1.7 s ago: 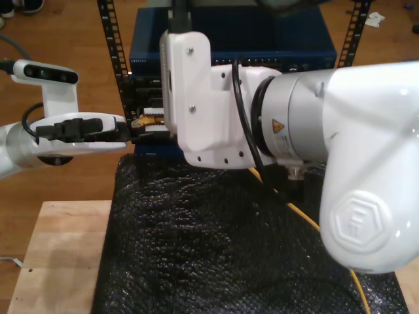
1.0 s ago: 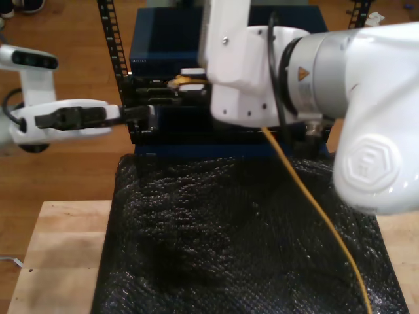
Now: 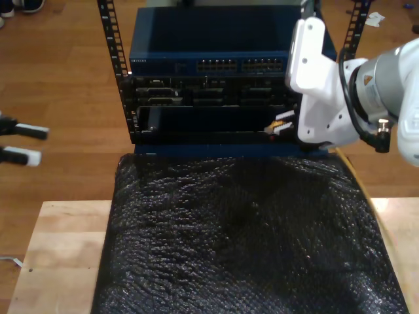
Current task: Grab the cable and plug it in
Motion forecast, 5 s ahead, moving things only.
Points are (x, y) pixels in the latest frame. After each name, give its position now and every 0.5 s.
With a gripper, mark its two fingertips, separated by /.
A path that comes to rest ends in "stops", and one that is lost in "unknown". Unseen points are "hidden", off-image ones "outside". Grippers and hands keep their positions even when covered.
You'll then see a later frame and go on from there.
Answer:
yellow ethernet cable: (363, 193) (371, 202) (372, 203) (372, 203) (372, 201) (372, 201) (369, 194) (360, 192) (356, 193) (359, 193) (361, 193)
right gripper: (276, 118)/(274, 130) (288, 138)/(286, 150) (292, 148)/(290, 159) (293, 150)/(291, 161) (295, 151)/(293, 162) (296, 150)/(294, 162) (296, 128)/(294, 139) (282, 109)/(280, 120) (274, 104)/(272, 114) (277, 97)/(274, 107) (277, 92)/(274, 101)

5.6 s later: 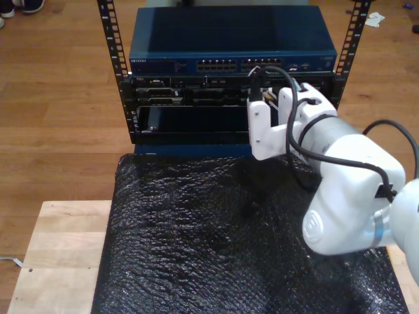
yellow ethernet cable: (357, 193) (354, 186) (352, 184) (351, 181) (349, 178) (349, 177) (350, 175) (348, 174) (345, 171) stops
right gripper: (269, 91)/(268, 101) (264, 81)/(263, 92) (265, 78)/(264, 88) (266, 75)/(264, 84) (266, 70)/(264, 80) (273, 70)/(270, 79) (282, 69)/(280, 78) (285, 69)/(283, 78) (282, 69)/(280, 78) (282, 68)/(280, 77) (285, 68)/(283, 77)

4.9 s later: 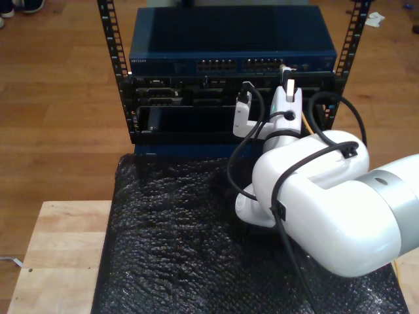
right gripper: (286, 68)/(284, 77) (281, 67)/(279, 76) (281, 66)/(280, 75) (284, 65)/(282, 74) (282, 65)/(281, 74) (283, 64)/(281, 73) (282, 63)/(280, 72) (281, 60)/(280, 74) (281, 56)/(280, 76) (280, 53)/(279, 78) (279, 50)/(277, 76)

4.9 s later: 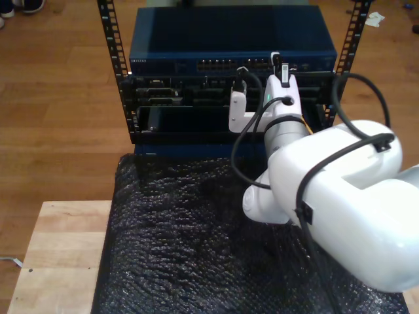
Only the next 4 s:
right gripper: (275, 54)/(274, 78) (294, 37)/(290, 65) (359, 34)/(354, 61) (399, 33)/(393, 59) outside outside outside outside outside

